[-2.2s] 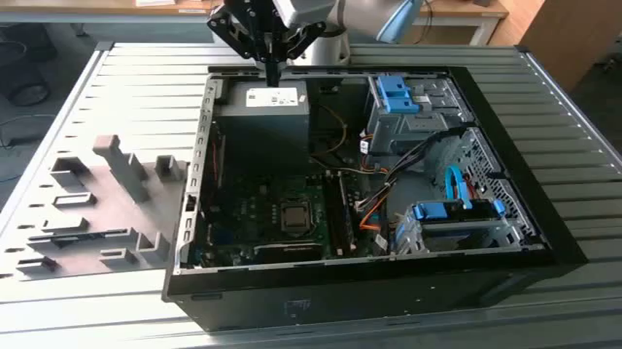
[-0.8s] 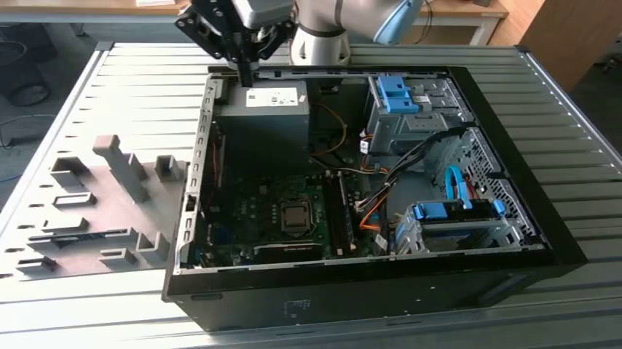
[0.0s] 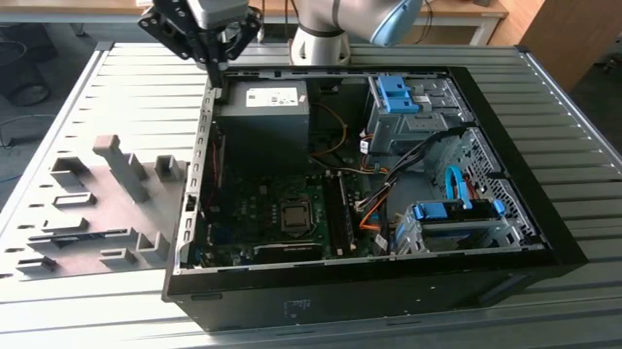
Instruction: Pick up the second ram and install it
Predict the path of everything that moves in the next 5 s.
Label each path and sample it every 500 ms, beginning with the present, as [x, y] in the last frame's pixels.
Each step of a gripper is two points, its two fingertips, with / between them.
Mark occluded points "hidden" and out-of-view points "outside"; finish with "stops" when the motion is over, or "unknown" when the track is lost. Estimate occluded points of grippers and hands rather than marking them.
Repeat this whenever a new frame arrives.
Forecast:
gripper: [220, 89]/[220, 89] [202, 90]/[202, 90] [185, 91]/[185, 91] [168, 92]/[168, 92] [152, 92]/[152, 92] [138, 93]/[138, 93] [125, 94]/[125, 94] [113, 95]/[113, 95] [101, 95]/[101, 95] [90, 96]/[90, 96] [81, 96]/[81, 96]

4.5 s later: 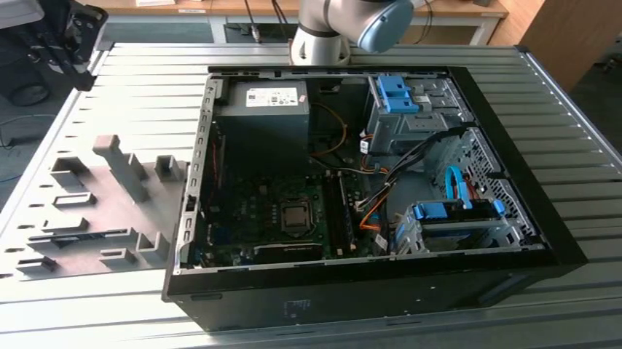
gripper: [90, 96]/[90, 96] [81, 96]/[81, 96] [72, 97]/[72, 97] [64, 98]/[64, 98] [55, 98]/[54, 98] [48, 99]/[48, 99] [48, 99]/[48, 99] [46, 102]/[46, 102] [40, 108]/[40, 108] [36, 114]/[36, 114] [32, 120]/[32, 120]

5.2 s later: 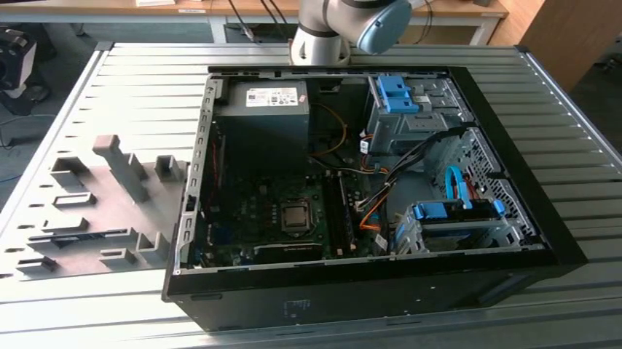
gripper: [31, 122]/[31, 122] [31, 127]/[31, 127] [32, 132]/[32, 132] [36, 137]/[35, 137] [40, 142]/[40, 142] [45, 147]/[45, 147] [49, 151]/[49, 151] [53, 155]/[53, 155] [57, 159]/[56, 159] [60, 162]/[59, 162] [63, 165]/[62, 165]

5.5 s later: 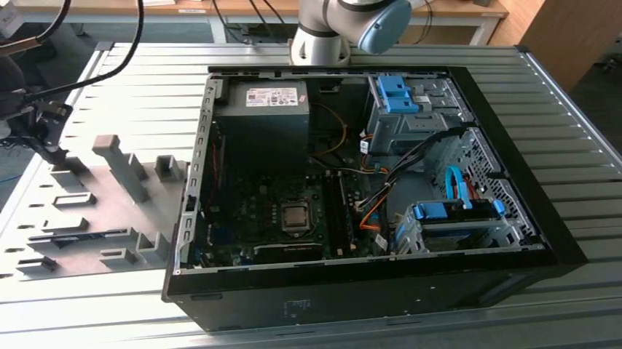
gripper: [65, 169]/[65, 169] [68, 172]/[68, 172] [71, 175]/[71, 175] [74, 179]/[74, 179] [75, 183]/[75, 183] [71, 194]/[71, 194] [67, 208]/[67, 208] [65, 222]/[65, 222] [73, 227]/[73, 227] [78, 231]/[78, 231] [79, 236]/[79, 236]

